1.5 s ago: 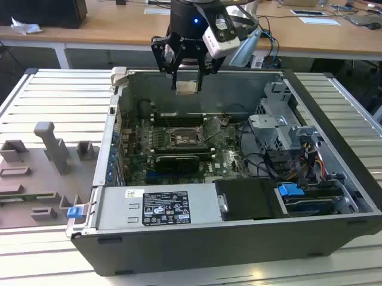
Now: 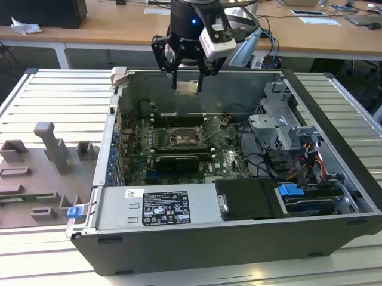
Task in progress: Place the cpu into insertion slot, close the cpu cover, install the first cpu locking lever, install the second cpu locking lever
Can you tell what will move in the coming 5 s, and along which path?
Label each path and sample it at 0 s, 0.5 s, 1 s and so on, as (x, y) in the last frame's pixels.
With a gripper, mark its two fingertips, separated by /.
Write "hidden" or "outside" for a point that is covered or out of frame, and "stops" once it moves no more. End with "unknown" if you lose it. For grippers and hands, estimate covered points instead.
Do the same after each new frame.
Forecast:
silver CPU chip: (187, 88) (187, 88) (187, 89) (187, 89) (187, 91) (187, 92) (187, 93) (187, 95) (187, 99) (187, 103) (187, 105)
gripper: (197, 92)/(176, 90) (198, 92)/(177, 90) (198, 93)/(177, 90) (198, 94)/(178, 90) (198, 94)/(178, 91) (199, 96)/(179, 92) (199, 99)/(180, 93) (199, 101)/(180, 94) (199, 106)/(182, 98) (198, 110)/(183, 101) (198, 112)/(184, 102)

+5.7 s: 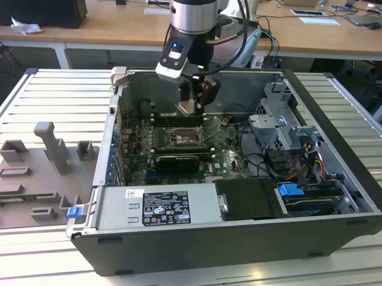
silver CPU chip: (188, 107) (188, 109) (188, 110) (188, 111) (188, 112) (189, 112) (189, 113) (189, 113) (189, 115) (189, 118) (189, 121)
gripper: (198, 115)/(186, 104) (197, 117)/(187, 105) (196, 119)/(188, 106) (196, 120)/(189, 107) (195, 121)/(189, 108) (195, 121)/(190, 108) (194, 122)/(191, 109) (194, 123)/(191, 110) (193, 125)/(192, 112) (193, 128)/(191, 115) (193, 130)/(191, 117)

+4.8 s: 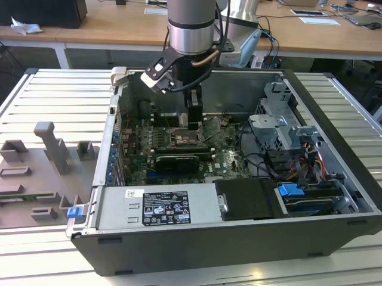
silver CPU chip: (189, 120) (189, 122) (189, 123) (189, 125) (189, 126) (189, 128) (189, 130) (189, 131) (188, 131) (187, 133) (186, 134)
gripper: (193, 130)/(191, 117) (193, 131)/(191, 118) (193, 132)/(191, 119) (192, 135)/(190, 122) (192, 138)/(190, 125) (192, 139)/(190, 126) (192, 141)/(190, 128) (192, 140)/(190, 127) (191, 139)/(189, 127) (189, 140)/(188, 128) (188, 142)/(187, 130)

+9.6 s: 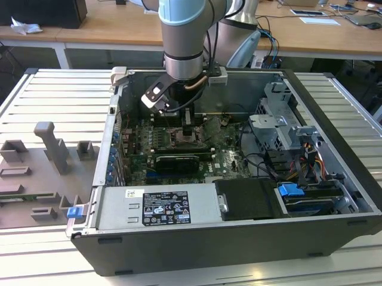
gripper: (188, 136)/(188, 135) (188, 135)/(188, 135) (188, 134)/(188, 134) (190, 134)/(190, 134) (190, 133)/(190, 133) (192, 132)/(192, 132) (192, 130)/(192, 130) (194, 129)/(194, 129) (194, 124)/(194, 124) (197, 123)/(197, 123) (199, 120)/(199, 120)

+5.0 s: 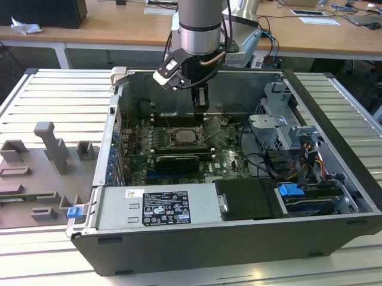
gripper: (199, 120)/(199, 120) (199, 120)/(199, 120) (203, 120)/(203, 120) (210, 120)/(210, 120) (217, 120)/(217, 120) (222, 121)/(222, 121) (224, 121)/(224, 121) (226, 123)/(226, 123) (226, 125)/(225, 125) (224, 125)/(224, 125) (223, 125)/(222, 125)

